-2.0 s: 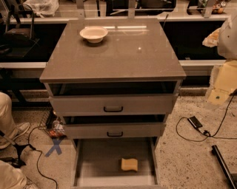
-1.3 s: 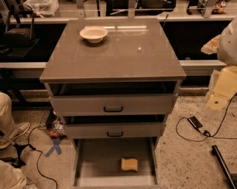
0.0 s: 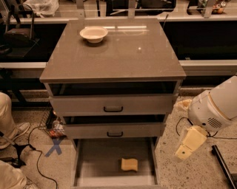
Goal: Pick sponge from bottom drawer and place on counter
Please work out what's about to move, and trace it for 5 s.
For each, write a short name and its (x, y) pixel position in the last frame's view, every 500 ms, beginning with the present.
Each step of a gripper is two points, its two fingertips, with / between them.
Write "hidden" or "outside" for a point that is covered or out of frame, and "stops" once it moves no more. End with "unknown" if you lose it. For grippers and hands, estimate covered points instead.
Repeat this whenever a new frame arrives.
robot gripper: (174, 106)/(177, 160) (170, 117)/(169, 168) (166, 124)/(163, 172) (160, 130)/(157, 174) (155, 135)/(151, 176) (151, 137)/(146, 175) (148, 138)/(142, 174) (146, 140)/(141, 173) (144, 141)/(139, 172) (142, 142)/(138, 172) (139, 144)/(138, 174)

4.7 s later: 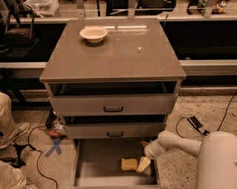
yellow sponge: (129, 165) (129, 165) (129, 165) (129, 165) (129, 165) (129, 165) (129, 165) (129, 165) (131, 165) (134, 164) (138, 163)
robot gripper: (141, 142)/(137, 172) (138, 145)/(138, 175) (135, 146)/(137, 177) (133, 148)/(136, 178) (131, 149)/(134, 180) (131, 150)/(134, 181) (131, 153)/(133, 178) (131, 157)/(132, 174) (132, 158)/(133, 172) (135, 157)/(136, 171) (139, 155)/(139, 170)

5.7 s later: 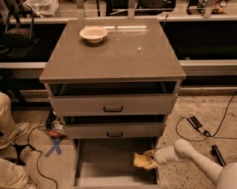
yellow sponge: (143, 161) (148, 159) (150, 158) (153, 156) (163, 150) (171, 143) (174, 141) (187, 131) (199, 117) (208, 106) (203, 103)
robot gripper: (144, 153)/(144, 168) (148, 152)/(149, 167) (151, 151)/(151, 167) (154, 148)/(154, 165) (164, 141)/(164, 160) (173, 134)/(173, 153) (176, 131)/(176, 151) (188, 121)/(188, 142) (201, 106)/(201, 129) (210, 94)/(211, 118) (204, 92)/(205, 116)

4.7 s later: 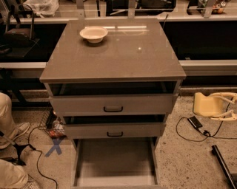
yellow sponge: (208, 106) (198, 98) (185, 82) (173, 67) (162, 57) (152, 50) (144, 47) (139, 48) (136, 47) (136, 48) (136, 55)
robot gripper: (210, 94)/(211, 119) (199, 86)/(201, 110) (186, 70)/(187, 94) (175, 56)/(176, 80) (164, 46)/(165, 69) (154, 40)/(154, 61) (147, 37)/(146, 57) (142, 38)/(141, 57) (139, 38)/(138, 56) (143, 34)/(141, 58) (151, 26)/(151, 66)

